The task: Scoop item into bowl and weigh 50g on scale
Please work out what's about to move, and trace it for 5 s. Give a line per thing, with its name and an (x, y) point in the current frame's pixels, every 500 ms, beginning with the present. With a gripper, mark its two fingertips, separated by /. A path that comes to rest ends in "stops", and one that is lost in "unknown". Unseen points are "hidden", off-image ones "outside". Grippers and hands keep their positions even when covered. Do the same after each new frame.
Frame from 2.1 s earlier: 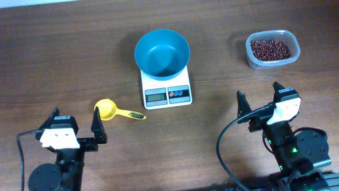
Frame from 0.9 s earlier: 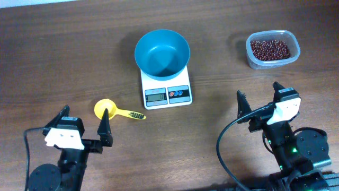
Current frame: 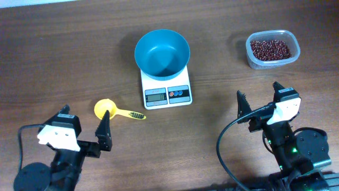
robot's left gripper: (69, 107)/(107, 111) (62, 106)/(103, 111) (54, 109)/(98, 115) (54, 109)/(98, 114) (60, 114)/(103, 121) (78, 118)/(117, 131) (70, 133)/(109, 136) (71, 135)/(109, 138) (72, 137)/(110, 138) (77, 137)/(113, 140) (61, 125)/(97, 110)

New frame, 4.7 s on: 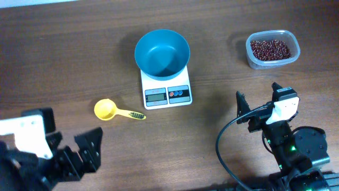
yellow measuring scoop: (115, 111) (115, 111) (115, 111) (115, 111) (115, 112) (114, 109) (111, 124) (108, 130) (117, 127) (130, 124) (133, 122)
robot's left gripper: (62, 135)/(101, 130) (65, 125)/(99, 107) (66, 119)/(90, 98) (87, 120)/(104, 103) (98, 123)/(105, 116) (101, 123)/(101, 123) (94, 130)/(94, 130) (94, 140)/(94, 140) (106, 141)/(106, 141) (119, 134)/(119, 134) (119, 132)/(119, 132)
robot's right gripper: (238, 93)/(272, 84) (238, 93)/(272, 85) (238, 93)/(272, 85) (238, 93)/(272, 85) (238, 93)/(272, 85) (238, 93)/(272, 85) (238, 93)/(272, 85) (219, 104)/(239, 95) (207, 136)/(206, 136) (208, 147)/(206, 140) (195, 121)/(201, 123)

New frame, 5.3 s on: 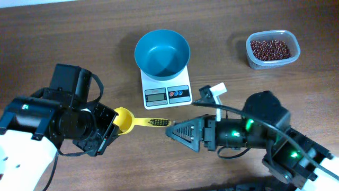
yellow measuring scoop: (133, 122) (149, 123) (152, 124) (154, 125) (154, 125) (155, 127) (156, 131) (175, 124) (188, 111) (209, 68) (227, 17)
robot's left gripper: (120, 133)/(120, 133) (135, 131)/(135, 131) (138, 133)/(138, 133) (140, 134)/(140, 134) (140, 134)/(140, 134) (140, 134)/(140, 134) (136, 142)/(145, 128) (121, 156)/(143, 125) (106, 154)/(132, 126) (119, 105)/(132, 97) (168, 93)/(168, 93)
robot's right gripper: (167, 130)/(177, 127) (160, 129)/(167, 129) (160, 130)/(165, 130) (160, 127)/(163, 128) (160, 125)/(162, 126) (160, 127)/(161, 127) (161, 131)/(161, 131) (176, 129)/(176, 129) (194, 106)/(194, 106) (220, 72)/(220, 72) (239, 13)/(239, 13)

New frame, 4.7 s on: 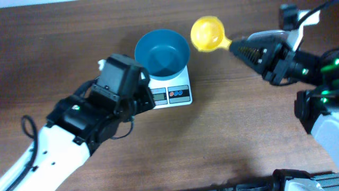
yellow measuring scoop: (222, 41) (230, 2) (234, 0) (234, 0) (234, 0) (227, 5) (233, 0) hidden hidden hidden hidden
robot's left gripper: (143, 94)/(143, 94) (168, 97)/(168, 97) (172, 90)/(172, 90) (173, 90)/(173, 90) (173, 92)/(173, 92) (150, 73)/(151, 73) (67, 63)/(67, 63) (101, 68)/(101, 68) (170, 96)/(170, 96) (174, 94)/(174, 94) (173, 92)/(173, 92)
robot's right gripper: (231, 47)/(231, 47) (241, 7)/(241, 7) (242, 4)/(243, 4) (242, 4)/(242, 4) (242, 4)/(242, 4) (238, 11)/(238, 11) (240, 4)/(240, 4) outside stops

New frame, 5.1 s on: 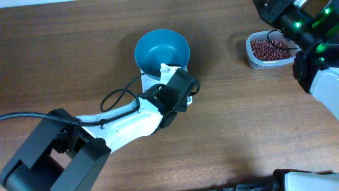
yellow measuring scoop: hidden hidden hidden hidden (239, 10) (237, 32) (258, 8) (265, 0) (265, 0) hidden (289, 28)
robot's left gripper: (173, 91)/(173, 91) (173, 92)/(173, 92) (161, 83)/(161, 83) (32, 88)/(74, 68) (64, 83)/(107, 91) (69, 83)/(111, 93) (87, 83)/(120, 105) (92, 79)/(123, 105) (98, 82)/(127, 109) stops
robot's right gripper: outside outside outside outside (254, 1)/(254, 1) (235, 47)/(235, 47) (270, 1)/(270, 1) (270, 3)/(270, 3) outside (274, 3)/(274, 3) (287, 40)/(287, 40)

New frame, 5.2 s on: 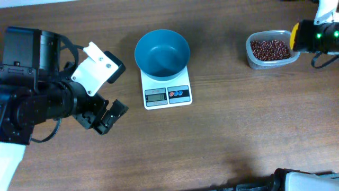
yellow measuring scoop: (304, 37) (290, 48) (275, 47) (271, 49) (281, 49) (284, 49) (284, 49) (283, 50) (290, 50) (279, 42) (259, 32)
robot's right gripper: (302, 39)/(302, 39) (290, 46)/(290, 46) (272, 48)/(272, 48) (266, 50)/(266, 50) (288, 48)/(288, 48) (286, 48)/(286, 48) (278, 50)/(278, 50) (279, 50)/(279, 51) (293, 51)/(293, 51) (299, 42)/(299, 42) (251, 32)/(251, 33)

